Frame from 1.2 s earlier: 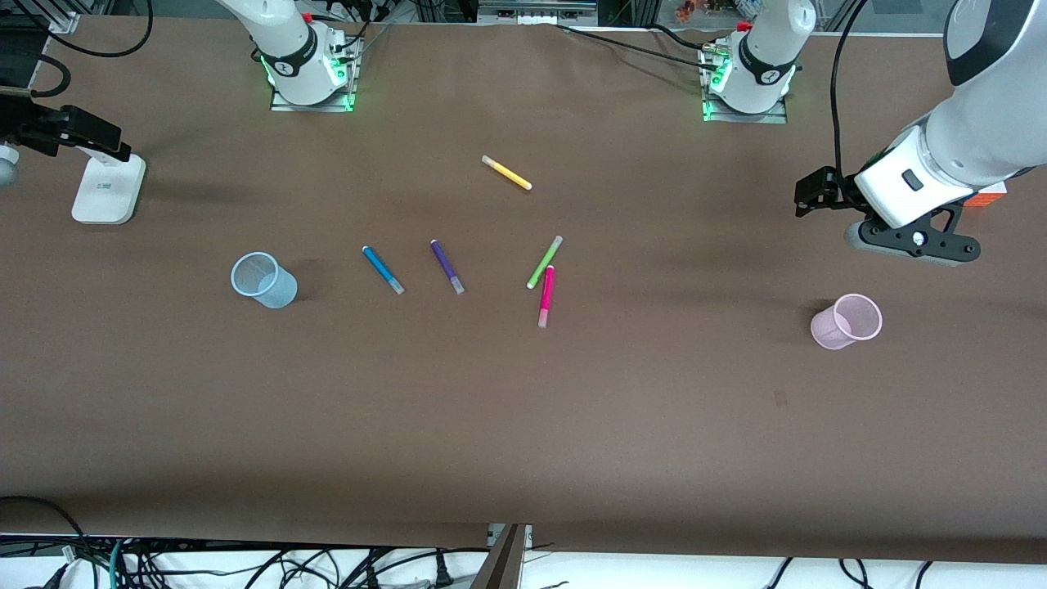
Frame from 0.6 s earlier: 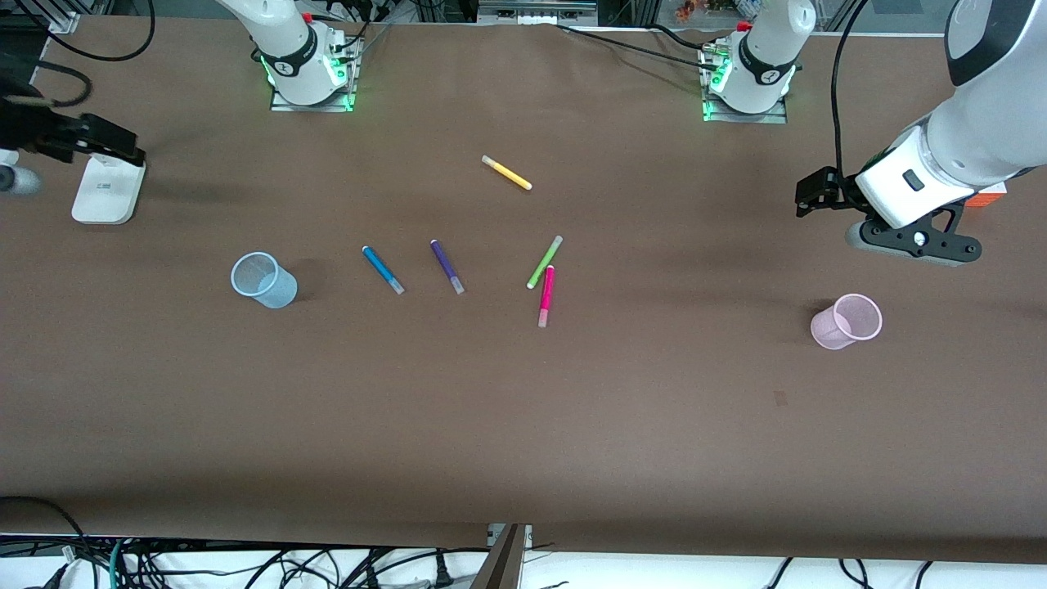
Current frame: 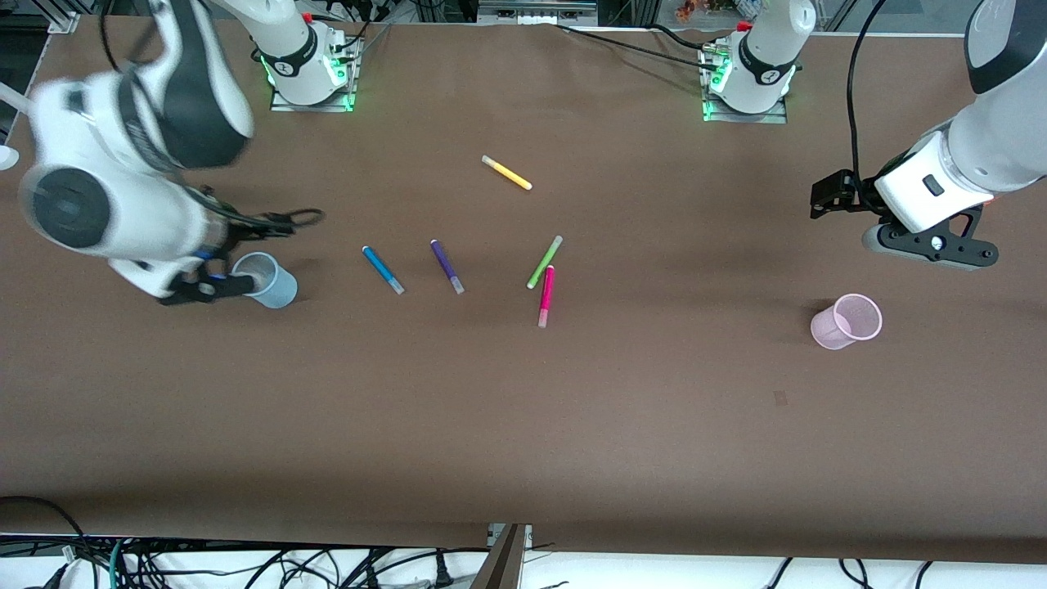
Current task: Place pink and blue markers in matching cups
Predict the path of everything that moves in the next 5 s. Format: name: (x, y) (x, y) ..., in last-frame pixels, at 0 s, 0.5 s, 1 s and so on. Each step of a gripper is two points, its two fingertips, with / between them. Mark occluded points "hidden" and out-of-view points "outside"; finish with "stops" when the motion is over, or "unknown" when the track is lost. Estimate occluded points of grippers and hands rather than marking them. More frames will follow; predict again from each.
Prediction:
blue marker: (383, 270) hidden hidden hidden hidden hidden (259, 268) (258, 270) (256, 277) stops
robot's left gripper: (814, 212)/(876, 224) (777, 212)/(835, 224) (654, 249)/(708, 253) (595, 284)/(643, 282) (554, 290)/(595, 285) (538, 296)/(577, 291) (535, 299)/(571, 295) (545, 302)/(562, 301) (557, 311)/(564, 310) (631, 285)/(641, 285) (733, 273)/(744, 276)
robot's right gripper: (230, 241)/(286, 233) (326, 281)/(372, 266) (359, 292)/(399, 275) (369, 287)/(401, 273) (381, 285)/(391, 281) (357, 294)/(364, 290) (279, 277)/(283, 269) (268, 272)/(268, 263) (270, 274)/(269, 264) (245, 295)/(249, 257) (205, 282)/(237, 248)

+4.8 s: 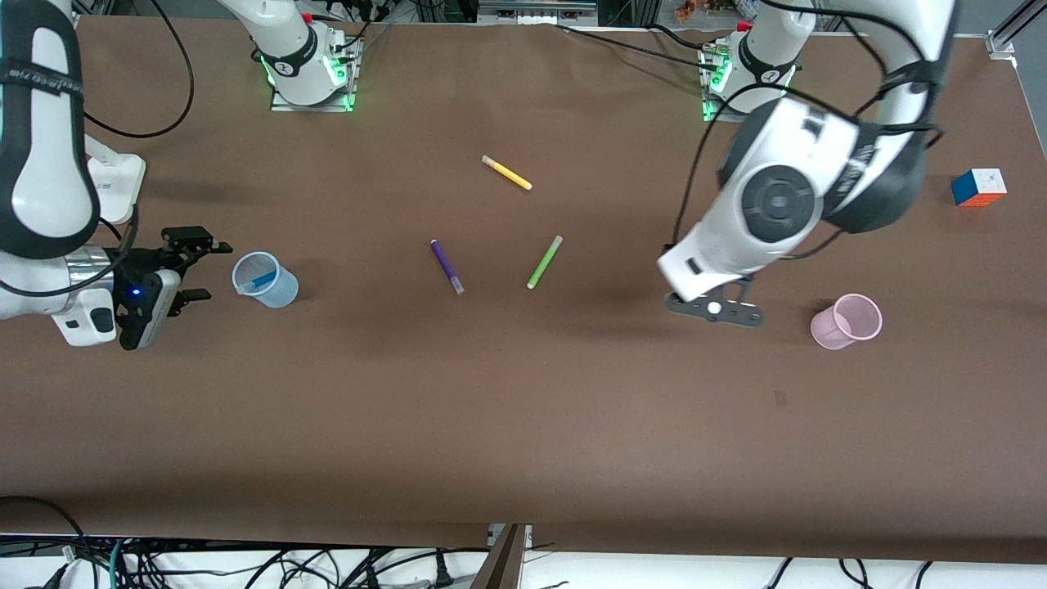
pink marker: hidden (813, 311) (840, 315) (856, 316) (851, 321) stops
robot's left gripper: (687, 271)/(698, 273) (787, 289)/(797, 295) (833, 316)/(840, 324) (841, 317)/(845, 326) (835, 321)/(839, 330) (840, 313)/(851, 336) (863, 297)/(890, 344) (841, 229)/(891, 269) (773, 209)/(837, 225) (753, 200)/(816, 212) (762, 194)/(827, 209)
robot's right gripper: (209, 292)/(229, 249) (203, 268)/(249, 247) (159, 230)/(217, 221) (60, 153)/(129, 150) (49, 142)/(116, 141) stops

